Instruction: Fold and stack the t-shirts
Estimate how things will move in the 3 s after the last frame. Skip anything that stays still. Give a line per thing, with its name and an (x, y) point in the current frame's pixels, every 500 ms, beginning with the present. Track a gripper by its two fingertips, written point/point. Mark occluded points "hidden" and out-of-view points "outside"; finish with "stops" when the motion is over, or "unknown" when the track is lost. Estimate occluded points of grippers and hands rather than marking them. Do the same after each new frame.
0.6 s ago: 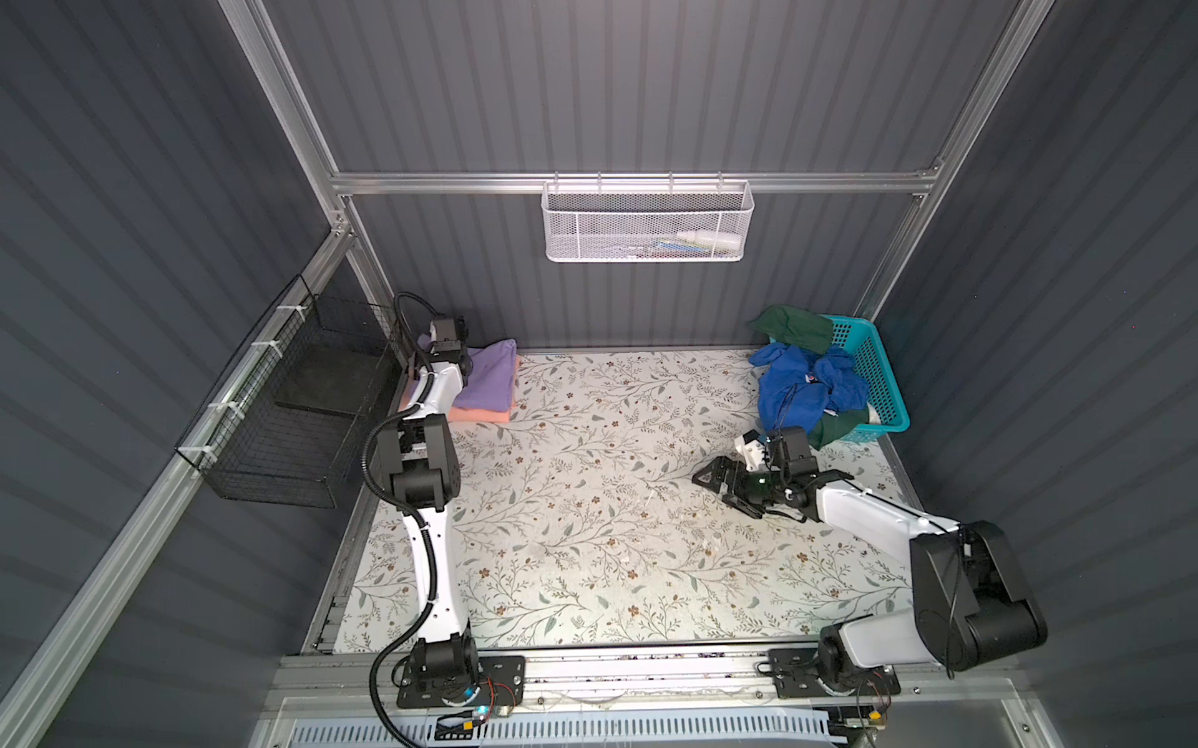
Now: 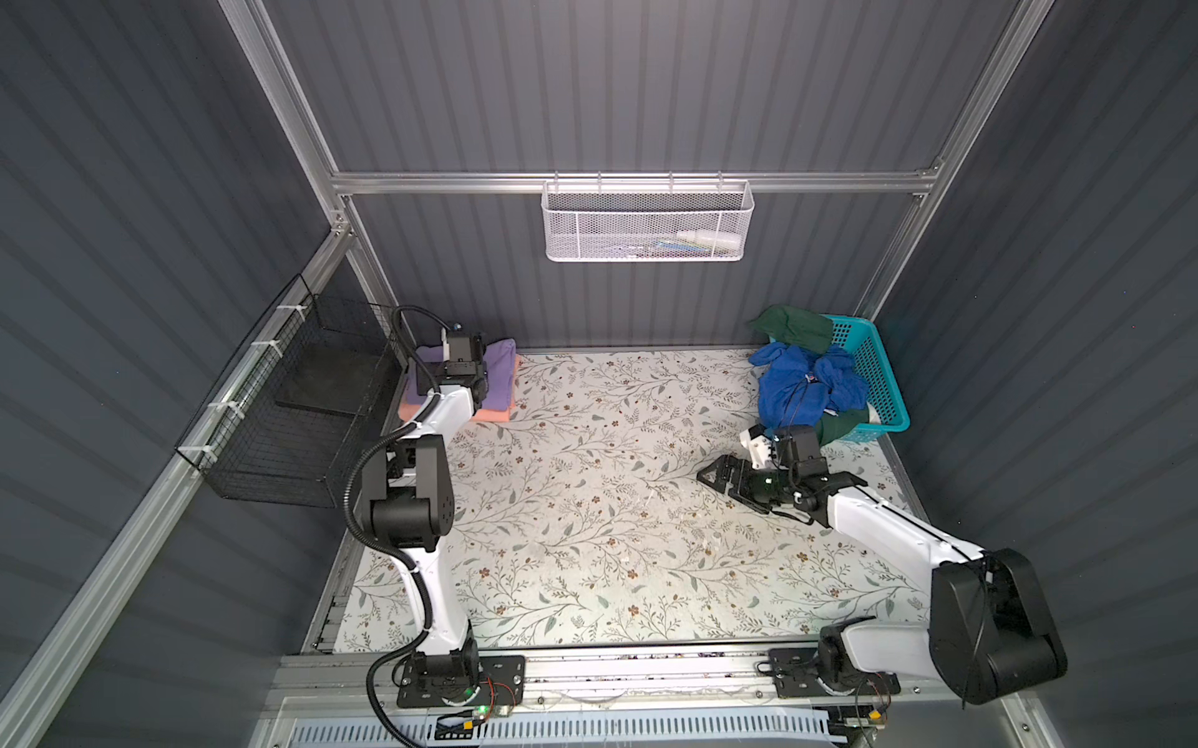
robot's left gripper: (424, 374)/(468, 372) (454, 424)/(501, 419) (462, 459)/(507, 456) stops
robot's right gripper: (698, 477)/(727, 493) (722, 458)/(755, 466) (759, 434)/(804, 444) (783, 447)/(833, 457) (780, 460)/(828, 466) (791, 428)/(838, 436) (783, 436)/(828, 442)

